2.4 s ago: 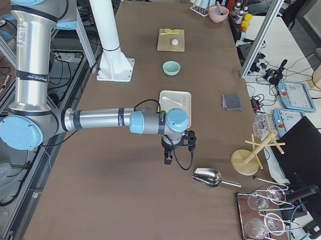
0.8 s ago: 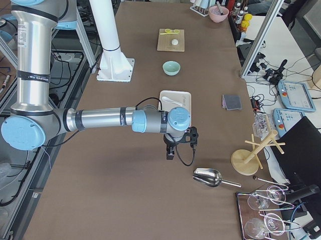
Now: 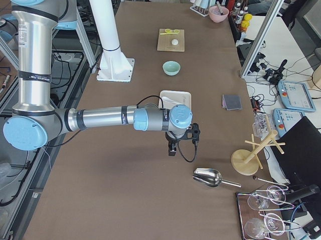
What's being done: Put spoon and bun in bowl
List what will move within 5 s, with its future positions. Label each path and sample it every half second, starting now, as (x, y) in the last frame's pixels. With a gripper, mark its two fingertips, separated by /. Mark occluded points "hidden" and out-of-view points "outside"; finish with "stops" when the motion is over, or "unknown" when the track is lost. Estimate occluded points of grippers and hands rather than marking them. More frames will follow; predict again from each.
white spoon: (172, 101) (172, 101) hidden hidden (172, 101) (172, 101) (172, 99) (173, 94) (174, 90) (176, 83) (178, 71)
robot's left gripper: outside outside (185, 7)/(182, 10) (186, 14)/(183, 18) (187, 21)/(185, 25) (187, 22)/(185, 26) (187, 23)/(186, 27) (188, 23)/(186, 27) (188, 23)/(186, 27) (186, 26)/(185, 30) (180, 35)/(179, 40)
robot's right gripper: (171, 134)/(171, 151) (174, 133)/(175, 150) (175, 118)/(179, 133) (178, 100)/(180, 113) (174, 92)/(174, 104) (171, 96)/(170, 106) (174, 96)/(172, 105) (175, 98)/(172, 106) (174, 100)/(173, 102) (179, 83)/(178, 84) (182, 71)/(181, 73)

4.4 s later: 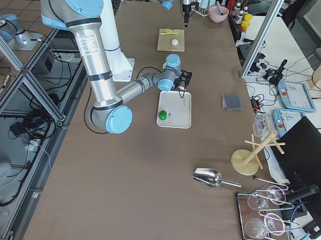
white spoon: (175, 86) (178, 73) (178, 69) (177, 67) hidden hidden hidden hidden (174, 70) stops
white bun: (175, 42) hidden hidden hidden hidden hidden hidden hidden (171, 67) stops
robot's left gripper: (187, 24)/(186, 28) (182, 33)/(181, 38) (176, 40)/(175, 44) (174, 43)/(174, 43) (176, 47)/(176, 47) (172, 57)/(172, 58) (172, 55)/(171, 58) (185, 28)/(183, 31) (190, 3)/(186, 8) outside/(182, 0) outside/(179, 2)
robot's right gripper: (178, 87)/(177, 89) (181, 73)/(180, 75) (182, 69)/(181, 70) (180, 68)/(179, 69) (182, 66)/(179, 72) (183, 74)/(178, 85) (182, 81)/(178, 93) (180, 99)/(178, 112) (179, 129)/(180, 144) (178, 154)/(182, 171) (187, 148)/(192, 165)

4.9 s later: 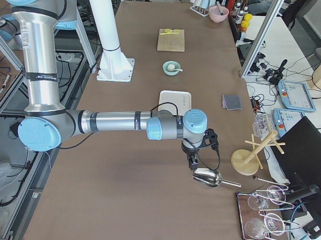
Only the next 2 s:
robot's right gripper: (186, 149)/(191, 166) (189, 141)/(193, 157) stops

